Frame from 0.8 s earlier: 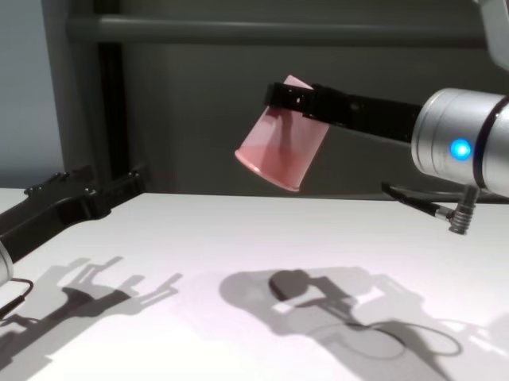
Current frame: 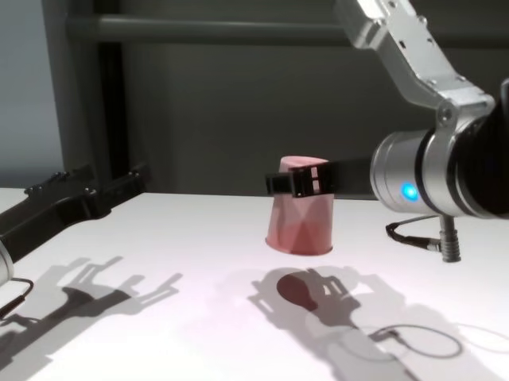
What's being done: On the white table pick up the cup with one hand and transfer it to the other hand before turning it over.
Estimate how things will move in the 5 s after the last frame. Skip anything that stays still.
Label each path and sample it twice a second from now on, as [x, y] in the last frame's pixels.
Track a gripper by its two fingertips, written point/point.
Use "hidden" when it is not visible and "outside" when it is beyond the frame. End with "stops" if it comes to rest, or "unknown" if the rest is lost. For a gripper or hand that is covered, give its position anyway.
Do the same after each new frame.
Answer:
pink plastic cup: [301, 207] [291, 227] [282, 246] [279, 257] [280, 263] stops
robot's right gripper: [265, 177]/[317, 169] [258, 202]/[308, 191] [249, 216]/[300, 205] [241, 216]/[300, 205] [254, 165]/[318, 161] [309, 136]/[376, 129] [364, 143]/[434, 134] [393, 151]/[462, 146] [392, 172]/[459, 169] [395, 183]/[462, 180] [406, 186]/[474, 184]

